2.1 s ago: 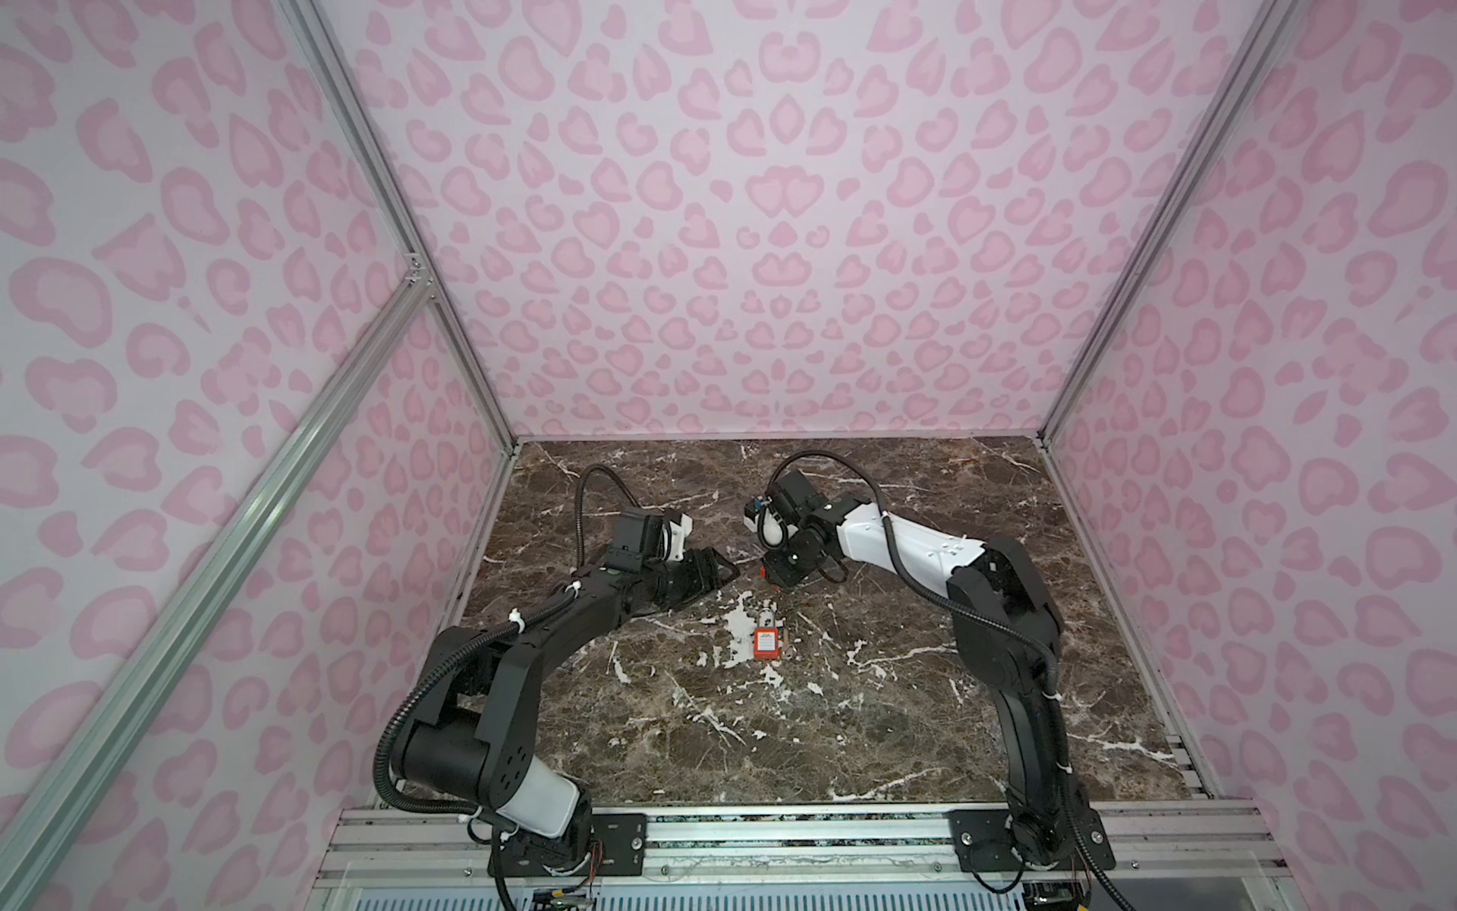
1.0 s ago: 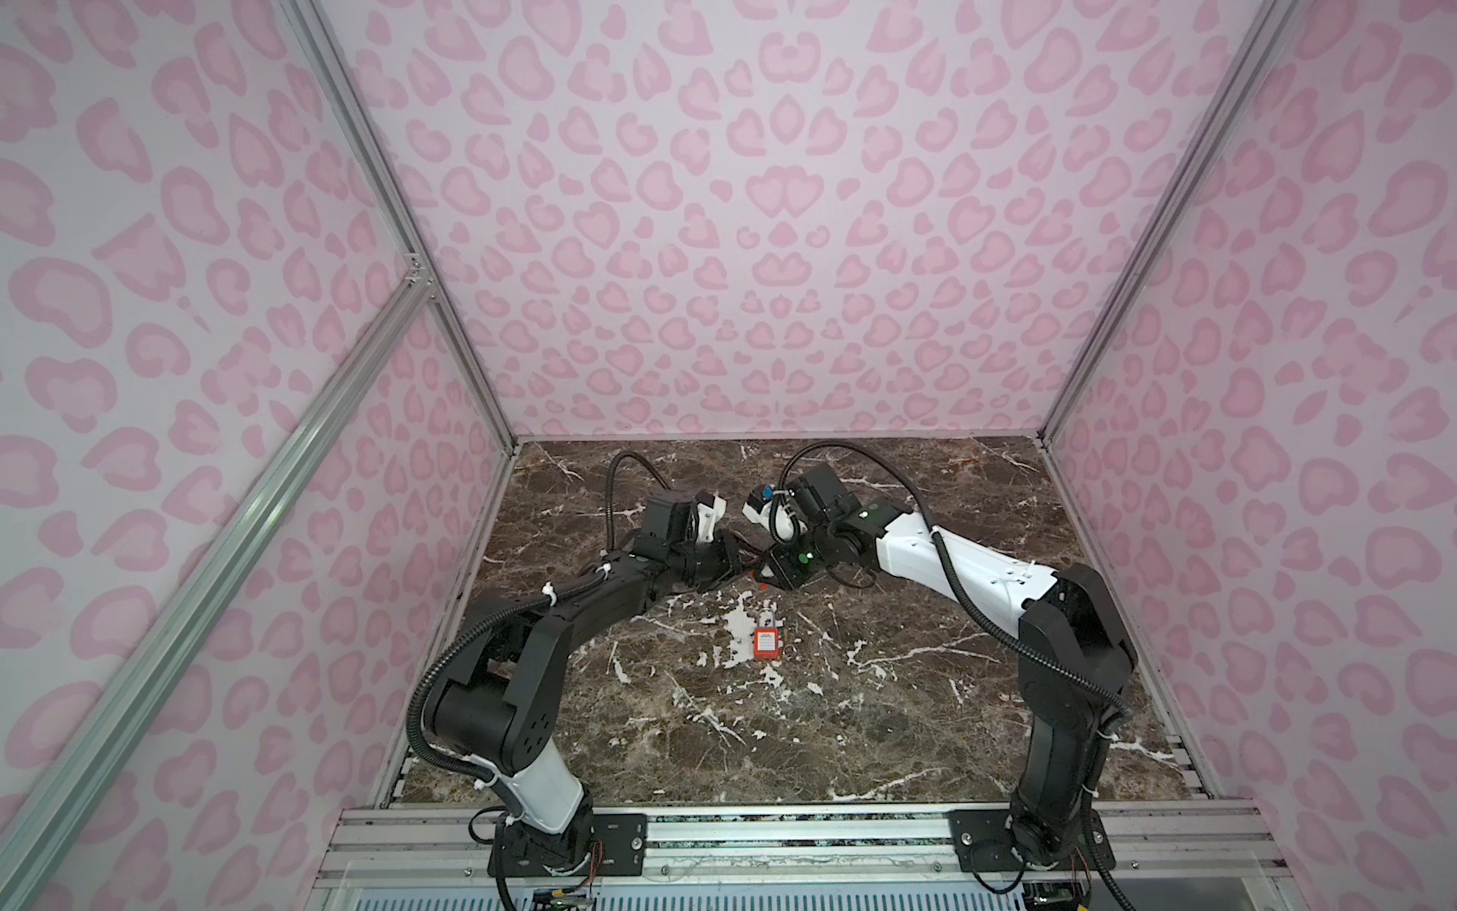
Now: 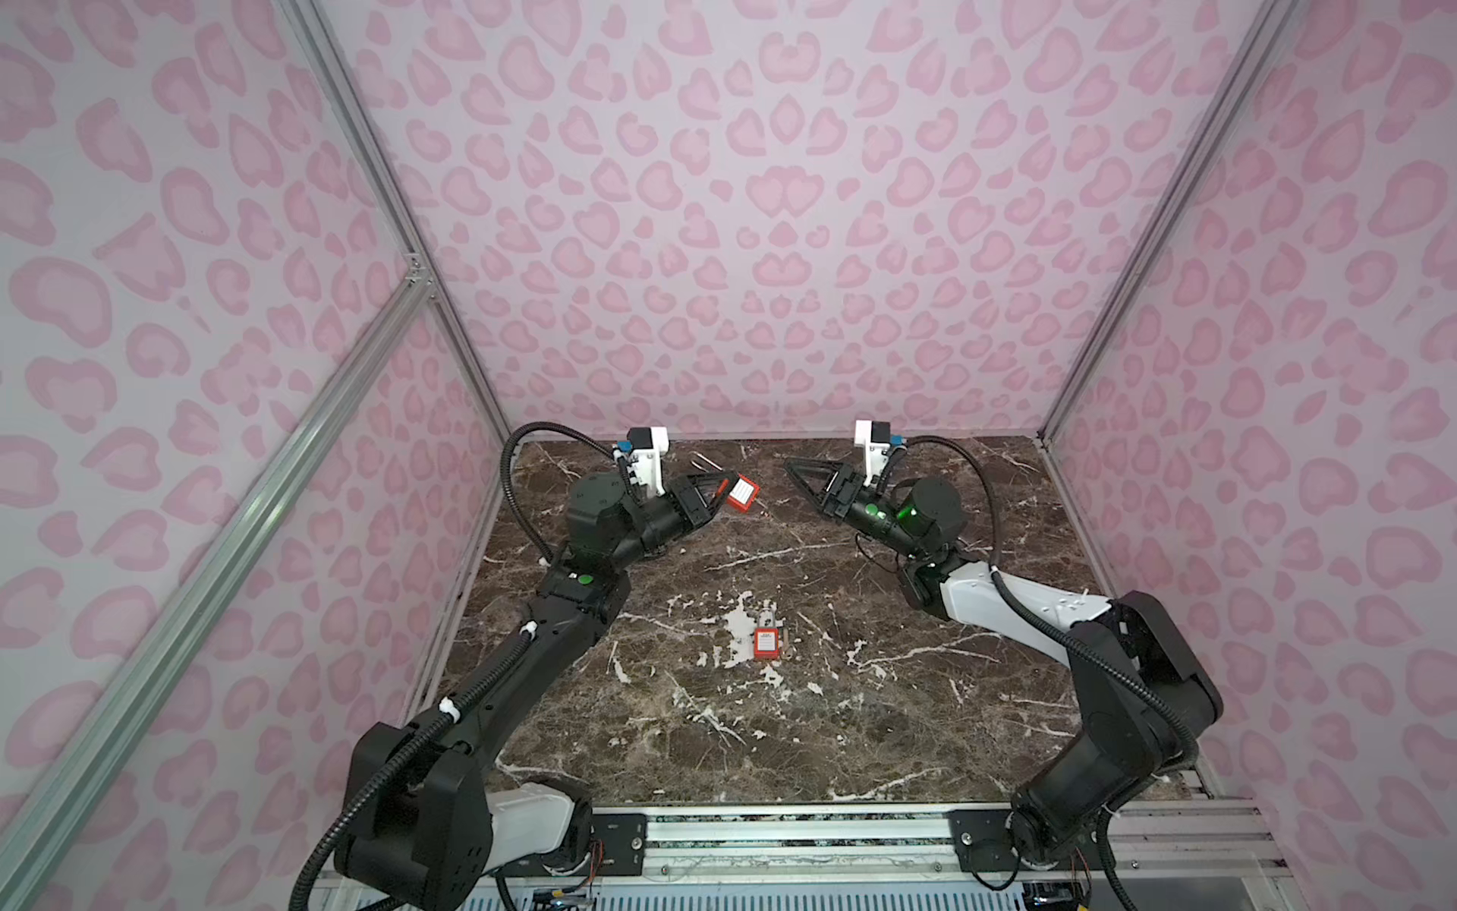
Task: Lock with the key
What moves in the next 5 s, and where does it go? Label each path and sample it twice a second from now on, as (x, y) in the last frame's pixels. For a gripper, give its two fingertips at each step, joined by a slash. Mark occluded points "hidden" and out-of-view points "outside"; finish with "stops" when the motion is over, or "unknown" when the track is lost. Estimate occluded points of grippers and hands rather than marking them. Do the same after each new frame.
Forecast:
red padlock: (738, 490) (730, 491) (727, 494) (728, 499) (750, 511) (769, 521) (770, 519) (773, 514) (769, 512) stops
small silver key: (760, 506) hidden hidden hidden hidden (795, 524) (795, 521) (798, 517) stops
robot's left gripper: (730, 478)/(735, 475) (725, 468)/(728, 465) (722, 482)/(725, 479) (716, 485)/(727, 475) (698, 494)/(712, 486) (711, 498)/(726, 493) (727, 508)/(735, 507) (730, 507)/(731, 507) (732, 508)/(733, 508) (733, 509)/(734, 509) (735, 513)/(743, 515)
robot's right gripper: (785, 462)/(788, 472) (747, 483)/(744, 491) (729, 486)/(726, 489) (733, 486)/(732, 488) (765, 489)/(766, 490) (772, 521)/(775, 519) (773, 513)/(774, 512) (777, 509)/(778, 508) (774, 507)/(774, 506) stops

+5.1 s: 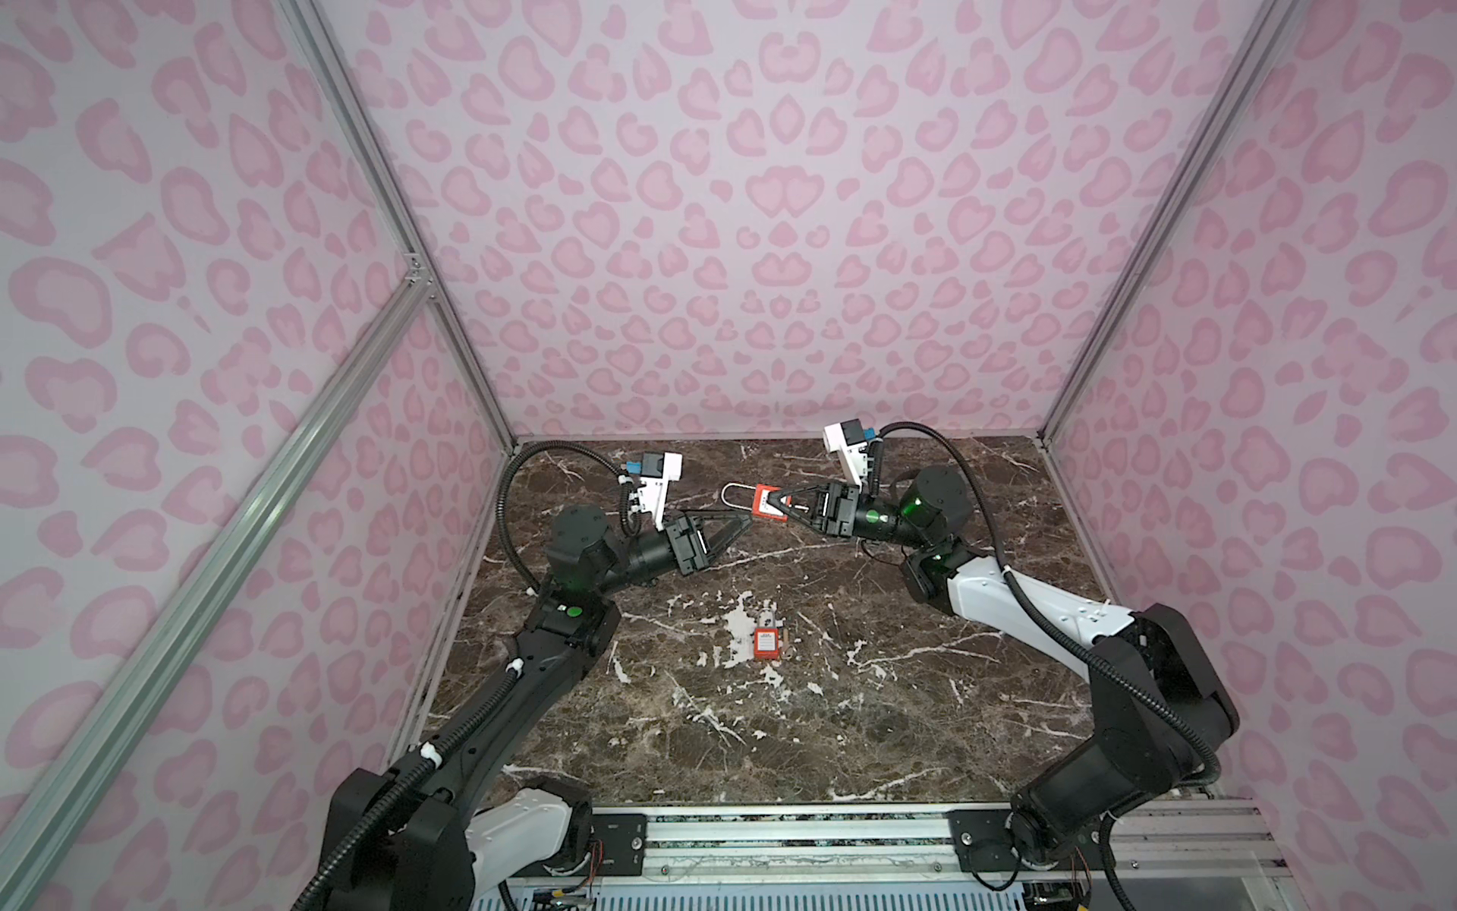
robot's right gripper: (770, 496)/(769, 496) (763, 499)/(762, 499) (761, 503)/(759, 503) (790, 497)/(784, 499) (786, 518)/(785, 516) (814, 533)/(824, 520) (824, 501)/(831, 492) (796, 492)/(794, 490) (790, 502)/(790, 500) (789, 510)/(789, 509) (799, 512)/(799, 512)

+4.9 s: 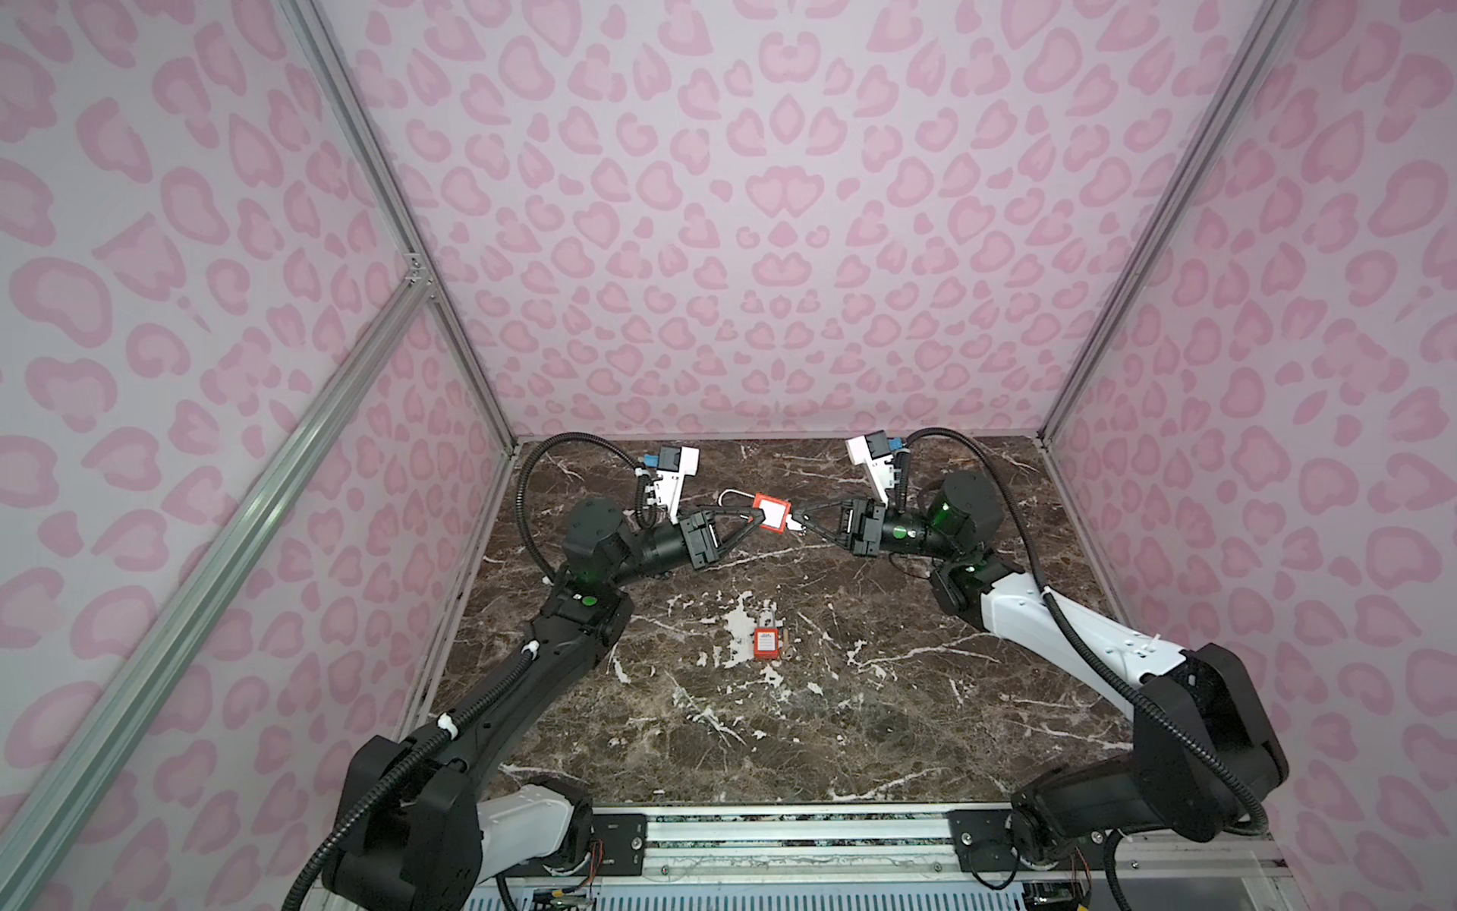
red padlock: (769, 512) (765, 508) (764, 522) (766, 542) (784, 585) (802, 628) (810, 641) stops
small silver key: (795, 526) (799, 519) (815, 515) (831, 513) (844, 515) (856, 516) (862, 518) (865, 519) (867, 519) (869, 522) (875, 533)
robot's left gripper: (757, 512)/(760, 513) (755, 510)/(758, 511) (746, 504)/(749, 505) (757, 550)/(763, 550) (784, 613)/(792, 614) (805, 636)/(813, 638) (807, 639)/(815, 641) (800, 632)/(820, 637) (798, 621)/(820, 626) (806, 613)/(828, 618) (808, 611)/(830, 616)
robot's right gripper: (795, 512)/(795, 511) (807, 511)/(807, 511) (821, 508)/(821, 507) (842, 506)/(843, 506) (853, 508)/(854, 508) (866, 512)/(867, 512) (872, 514)/(873, 514) (873, 517)/(874, 517) stops

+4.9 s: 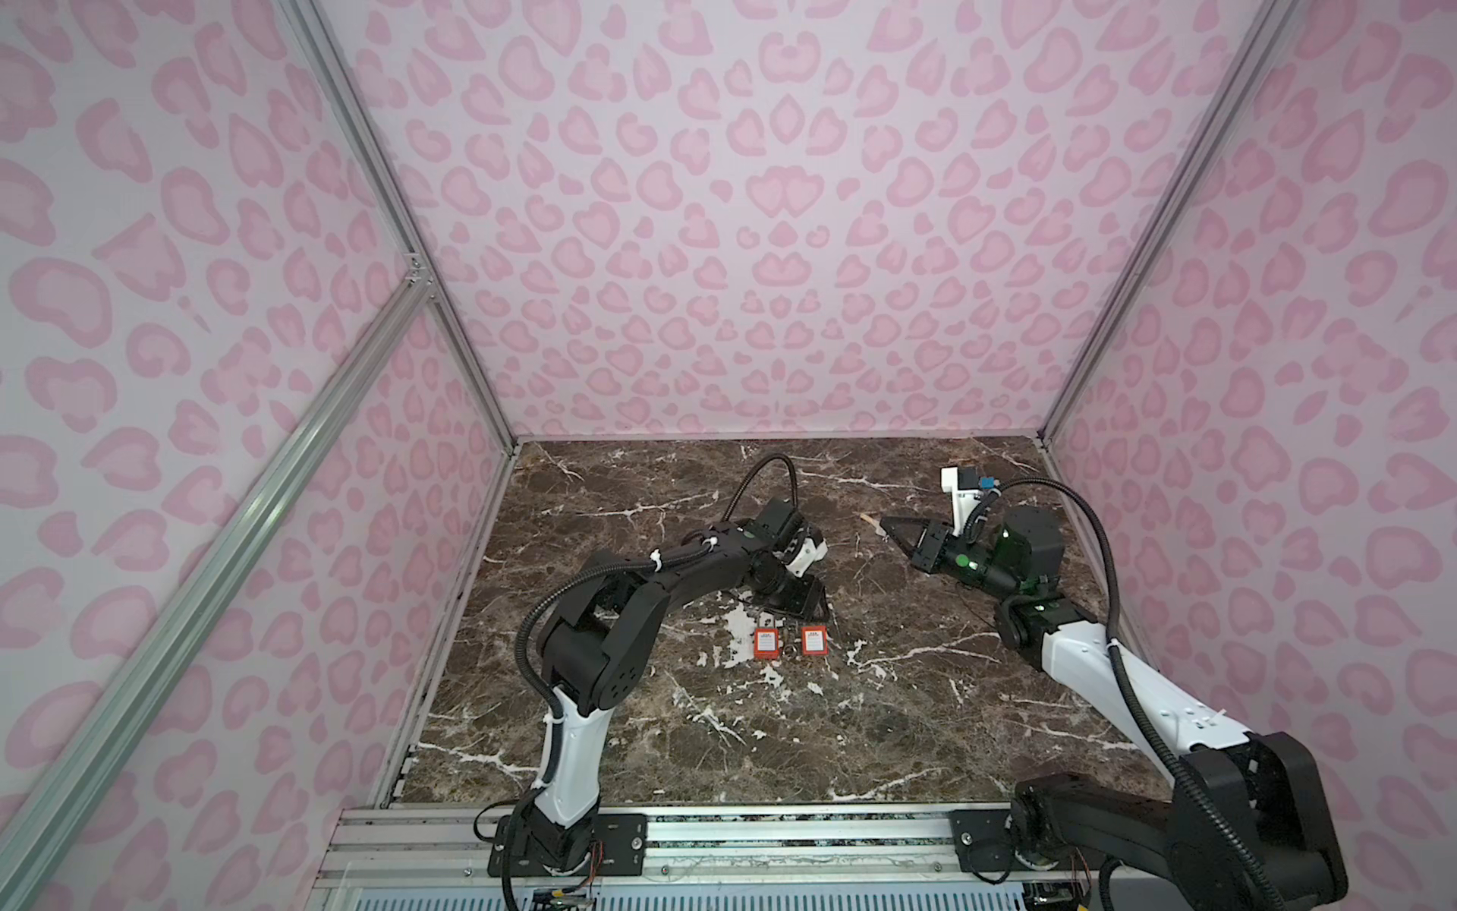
small silver key: (872, 522) (883, 565) (869, 608) (855, 630) (841, 635) stops
robot's left gripper: (807, 613)/(828, 619) (798, 591)/(821, 597) (775, 567)/(800, 571) (768, 574)/(794, 578) (763, 578)/(788, 582) (761, 576)/(787, 579) (758, 576)/(784, 579) (754, 575)/(780, 578) (758, 569)/(784, 571) (766, 568)/(791, 569) (771, 576)/(796, 576)
robot's right gripper: (883, 521)/(883, 521) (891, 567)/(892, 568) (876, 617)/(876, 618) (859, 633)/(860, 634) (844, 634)/(845, 635) (849, 627)/(849, 628) (841, 626)/(854, 645) (836, 619)/(853, 643) (853, 599)/(870, 623) (936, 543)/(965, 561) (948, 540)/(982, 551)

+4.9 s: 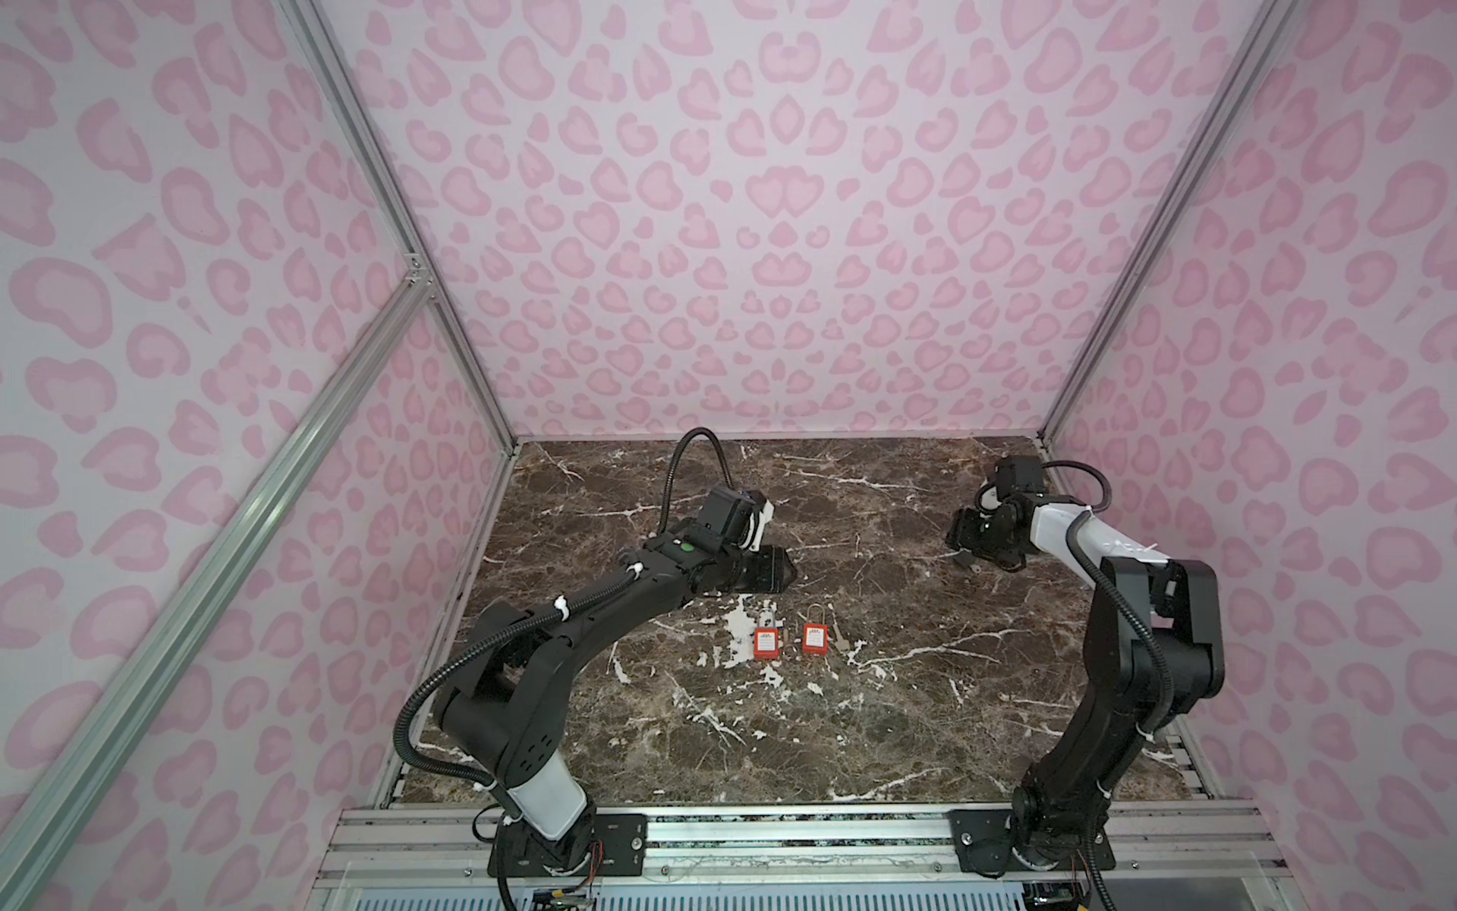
small dark padlock: (963, 558) (963, 558) hidden hidden (879, 572) (830, 585) (814, 586) (813, 583) (811, 581) (797, 560) (785, 530)
robot's left gripper: (770, 574)/(796, 574) (771, 577)/(797, 578) (770, 585)/(795, 585) (771, 586)/(796, 585) (781, 575)/(803, 567) (786, 578)/(804, 569) (804, 580)/(819, 573) (816, 579)/(820, 578) (816, 578)/(820, 576) (806, 558)/(810, 556) (782, 508)/(786, 507)
robot's right gripper: (947, 540)/(981, 552) (941, 548)/(974, 558) (934, 558)/(962, 561) (939, 561)/(954, 560) (885, 566)/(899, 562) (820, 602)/(831, 594) (806, 598)/(816, 589) (808, 594)/(818, 584) (808, 595)/(819, 584) (822, 588)/(845, 568) (839, 518)/(859, 512)

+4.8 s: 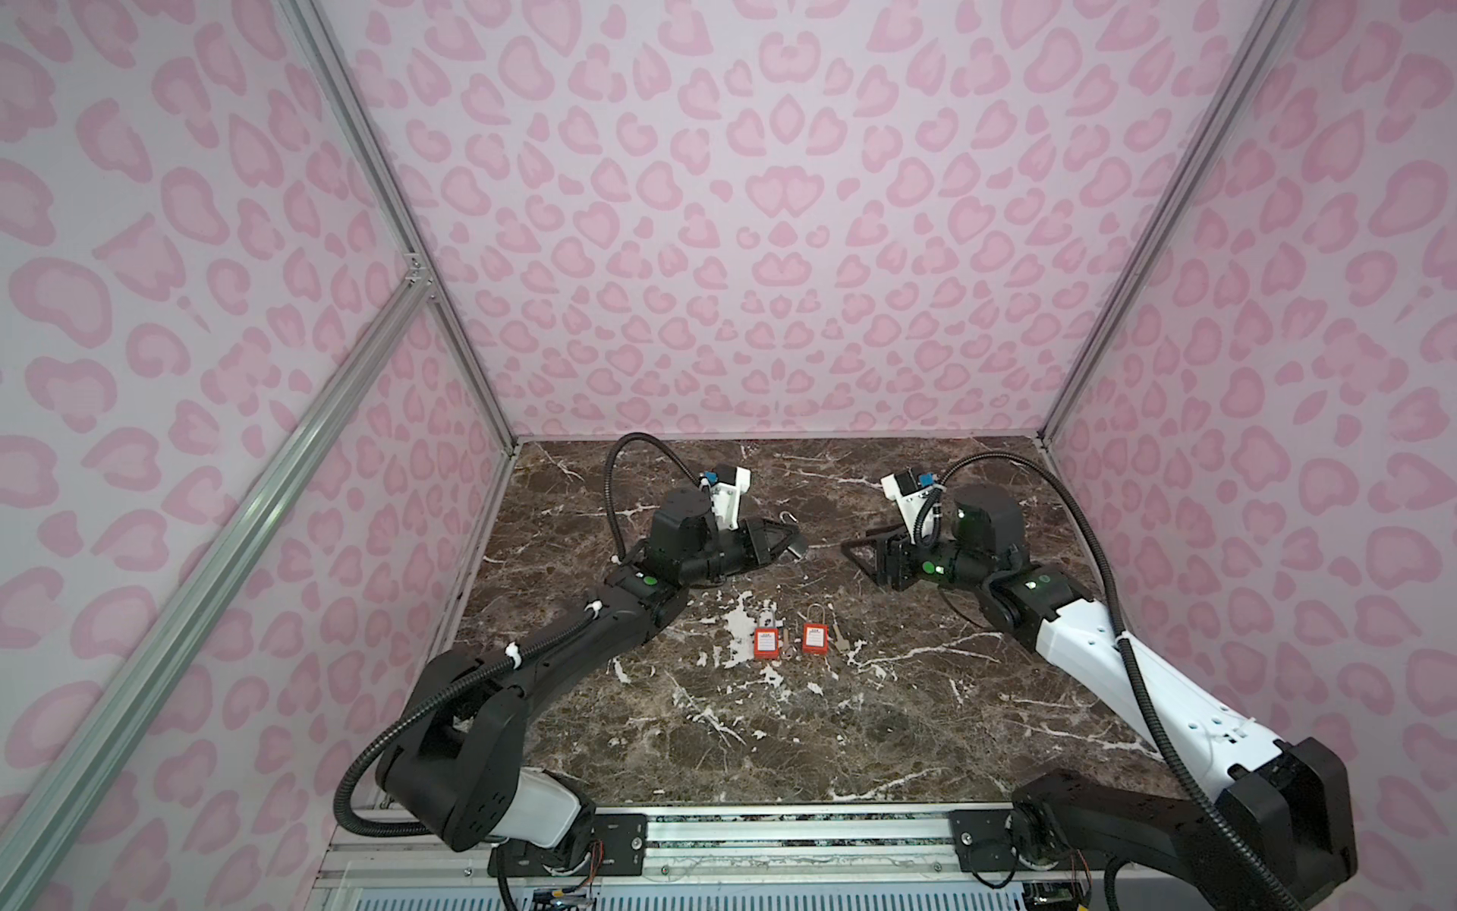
small dark padlock: (788, 544) (781, 509) (776, 485) (776, 483) (786, 490) (787, 505) (781, 517) (782, 507) (787, 495) stops
robot's left gripper: (793, 532)/(797, 531) (770, 478)/(773, 477) (771, 471)/(773, 470) (770, 472)/(771, 471) (744, 474)/(750, 470) (747, 473)/(752, 468) (762, 485)/(766, 479) stops
robot's right gripper: (841, 547)/(865, 536) (816, 490)/(826, 489) (780, 485)/(781, 486) (778, 480)/(778, 480) (790, 481)/(791, 481) (792, 515)/(794, 514) (781, 510)/(782, 509) (787, 502)/(788, 502) stops

